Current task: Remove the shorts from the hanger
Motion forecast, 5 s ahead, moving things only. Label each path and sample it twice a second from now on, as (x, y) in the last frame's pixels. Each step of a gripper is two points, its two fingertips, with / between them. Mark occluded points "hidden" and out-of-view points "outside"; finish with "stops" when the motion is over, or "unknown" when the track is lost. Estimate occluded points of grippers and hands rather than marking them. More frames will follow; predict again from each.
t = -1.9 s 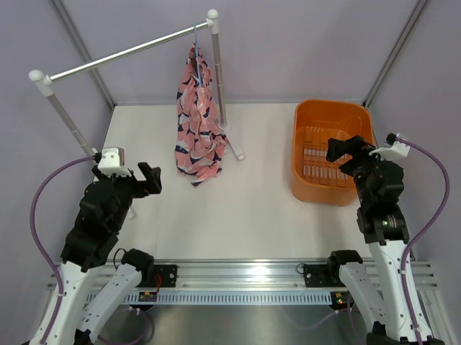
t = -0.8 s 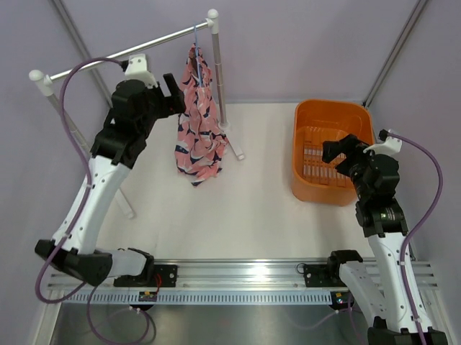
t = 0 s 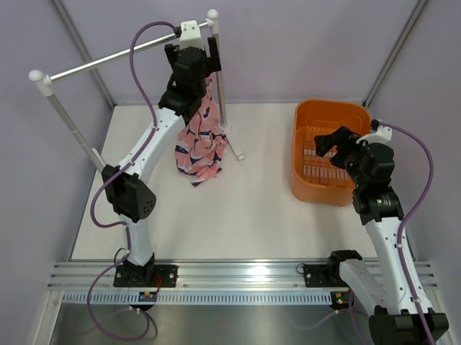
pink patterned shorts: (199, 128) (199, 128) (199, 122) (197, 121) (186, 142) (177, 161) (179, 173) (183, 176) stops
blue wire hanger: hidden hidden (201, 61) (194, 53) (185, 78) (185, 112) (196, 137) (204, 142) (204, 141) (203, 142) (200, 142)
robot's left gripper: (183, 57)/(210, 52) (185, 54)/(210, 50) (191, 63)/(200, 61) (180, 50)/(190, 48) (171, 74)/(181, 72) (174, 105)/(184, 104) (190, 132)/(199, 133) (199, 133)/(208, 135) (199, 132)/(208, 134) (197, 134)/(206, 136) (192, 134)/(201, 136)
robot's right gripper: (317, 137)/(338, 146) (317, 137)/(337, 146) (317, 137)/(337, 146) (315, 138)/(335, 146) (310, 139)/(329, 147) (284, 139)/(304, 142) (237, 138)/(257, 138) (222, 137)/(242, 139) (224, 135)/(239, 137) (235, 132)/(235, 132) (236, 124)/(236, 124)

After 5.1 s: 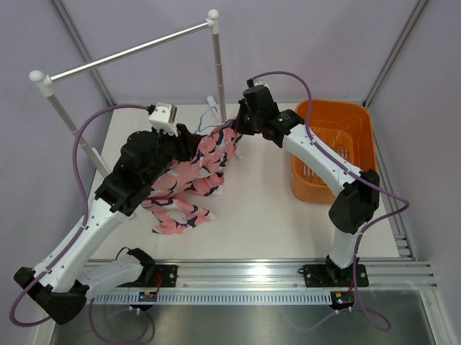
pink patterned shorts: (184, 177) (181, 182) (181, 182) (205, 176) stops
blue wire hanger: (200, 142) (196, 145) (193, 148) (221, 146) stops
robot's left gripper: (191, 134)/(200, 136) (188, 135)/(197, 136) (185, 136)/(194, 138) (172, 133)/(172, 133) (195, 146)/(201, 147) (217, 166)/(232, 170) (226, 155)/(240, 159) (228, 153)/(239, 156) (228, 155)/(238, 157) (231, 153)/(231, 154) (221, 145)/(221, 146)
robot's right gripper: (236, 127)/(236, 127) (234, 131)/(234, 131) (235, 131)/(235, 131) (250, 125)/(250, 125) (252, 129)/(252, 129) (253, 130)/(253, 130) (254, 130)/(254, 130) (254, 130)/(254, 130) (254, 130)/(254, 130) (254, 131)/(254, 131) (257, 124)/(257, 124)

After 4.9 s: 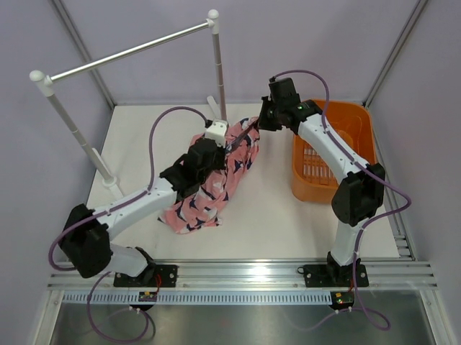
pink patterned shorts: (207, 175) (209, 171) (210, 173) (209, 179) (206, 186) (242, 143) (284, 116) (282, 129) (278, 132) (273, 136) (266, 148)
blue wire hanger: (224, 146) (221, 137) (222, 136) (224, 131) (236, 96) (242, 54) (267, 52) (262, 58) (258, 60) (245, 63) (220, 51)
robot's left gripper: (224, 150)/(224, 150) (207, 136)/(207, 136) (214, 141)/(215, 141) (207, 137)/(207, 137) (211, 89)/(212, 90) (188, 44)/(188, 44) (204, 71)/(205, 71) (196, 69)/(196, 69) (202, 69)/(202, 69) (196, 62)/(196, 62) (184, 50)/(184, 50)
robot's right gripper: (257, 127)/(257, 127) (254, 118)/(254, 118) (259, 97)/(259, 97) (253, 127)/(253, 127) (242, 132)/(242, 132) (275, 65)/(275, 65) (324, 46)/(324, 46) (308, 73)/(308, 73) (297, 82)/(297, 82) (278, 92)/(278, 92) (262, 108)/(262, 108)

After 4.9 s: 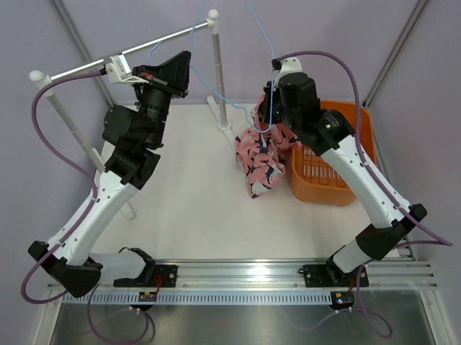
pink patterned shorts: (267, 147) (266, 149) (298, 98) (349, 115) (337, 138) (334, 155) (333, 158) stops
blue wire hanger: (229, 52) (191, 47) (145, 64) (164, 80) (168, 83) (171, 90) (178, 112) (184, 133) (188, 131) (192, 91) (182, 79)
robot's left gripper: (187, 52)/(187, 52) (155, 53)/(155, 53) (109, 78)/(109, 78) (133, 89)/(133, 89) (137, 90)/(137, 90) (143, 95)/(144, 95) (148, 109)/(148, 109) (161, 122)/(161, 122) (168, 113)/(168, 113) (172, 70)/(172, 70) (166, 63)/(166, 63)
robot's right gripper: (262, 106)/(262, 106) (267, 104)/(267, 104) (348, 26)/(348, 26) (445, 22)/(445, 22) (402, 14)/(402, 14) (329, 103)/(329, 103) (311, 147)/(311, 148) (313, 120)/(332, 131) (320, 107)/(339, 118) (309, 114)/(328, 123) (306, 115)/(324, 123)

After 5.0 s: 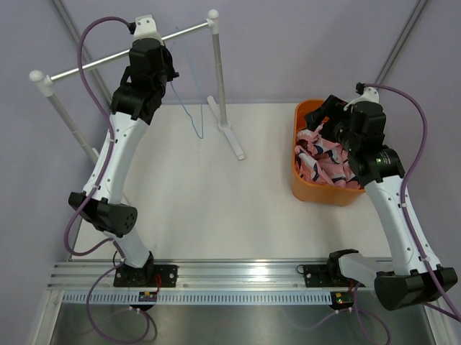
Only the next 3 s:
blue wire hanger: (181, 79) (178, 72) (175, 75) (175, 82) (168, 90) (164, 91) (161, 90)
robot's left gripper: (165, 62)/(166, 62) (161, 55)/(161, 55) (161, 59)/(161, 59) (159, 72)/(164, 70) (152, 78)/(167, 73) (143, 90)/(164, 83) (145, 92)/(171, 86)

